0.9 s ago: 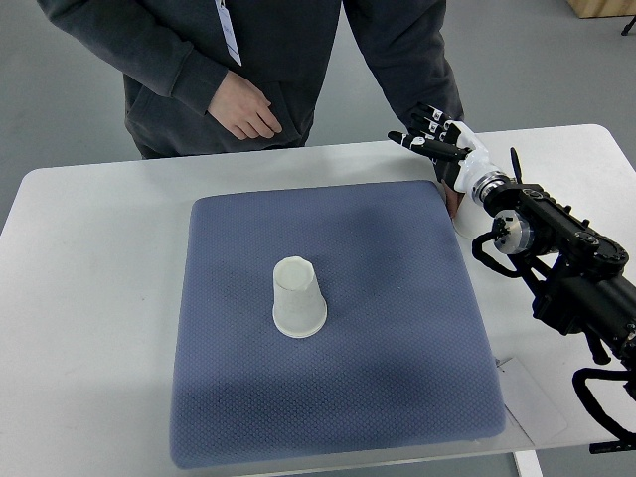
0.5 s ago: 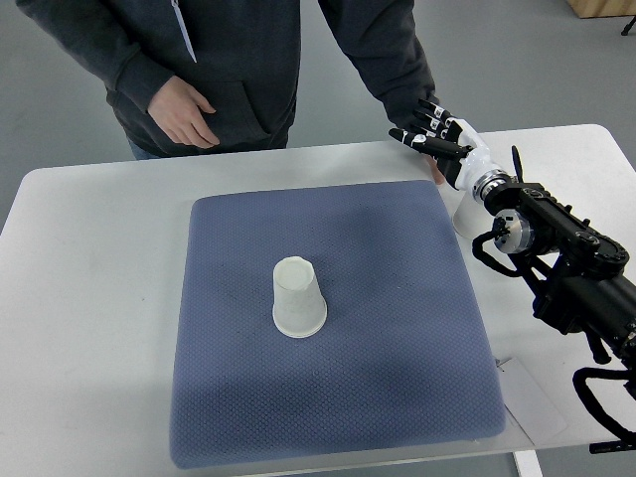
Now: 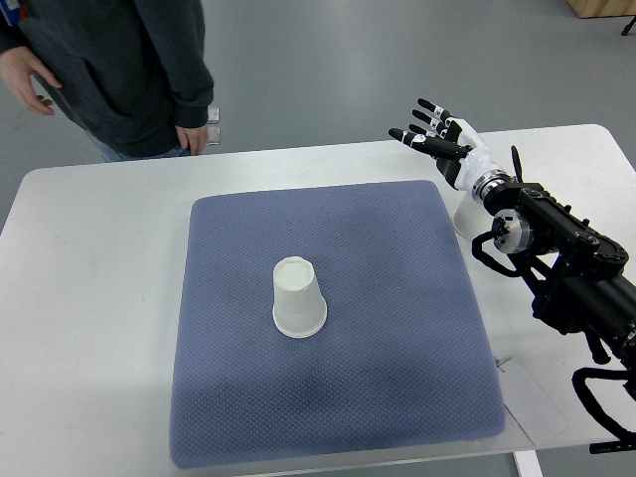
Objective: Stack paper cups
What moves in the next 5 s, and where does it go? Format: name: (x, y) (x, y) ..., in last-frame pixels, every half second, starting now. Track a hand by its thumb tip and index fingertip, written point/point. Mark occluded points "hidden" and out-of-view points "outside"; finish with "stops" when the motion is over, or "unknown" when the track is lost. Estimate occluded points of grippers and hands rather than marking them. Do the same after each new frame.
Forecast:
five-fingered robot hand: (390, 131)/(418, 100) (388, 133)/(416, 102) (389, 125)/(418, 93) (392, 108)/(422, 74) (447, 94)/(472, 43) (470, 147)/(454, 74) (486, 200)/(445, 141) (492, 210)/(451, 155) (493, 212)/(457, 167) (490, 207)/(462, 175) (487, 199)/(467, 177)
human hand on the right: (184, 148)/(194, 156) (31, 170)/(44, 181) outside outside outside outside outside outside outside outside outside

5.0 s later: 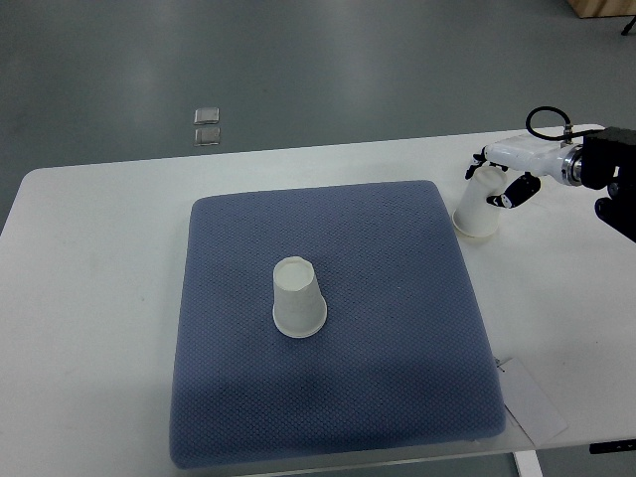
white paper cup: (480, 203) (449, 165) (352, 187) (255, 209) (264, 232) (277, 242) (289, 248) (297, 258) (298, 281) (298, 294) (298, 294)
five-fingered robot hand: (487, 200)/(467, 178) (460, 162)/(435, 139) (368, 178)/(331, 158) (275, 195)/(227, 177) (278, 221)/(232, 207) (291, 232)/(246, 219) (301, 239)/(258, 228) (310, 240)/(266, 224) (321, 216)/(259, 174) (340, 191)/(284, 137) (373, 164)/(355, 116)

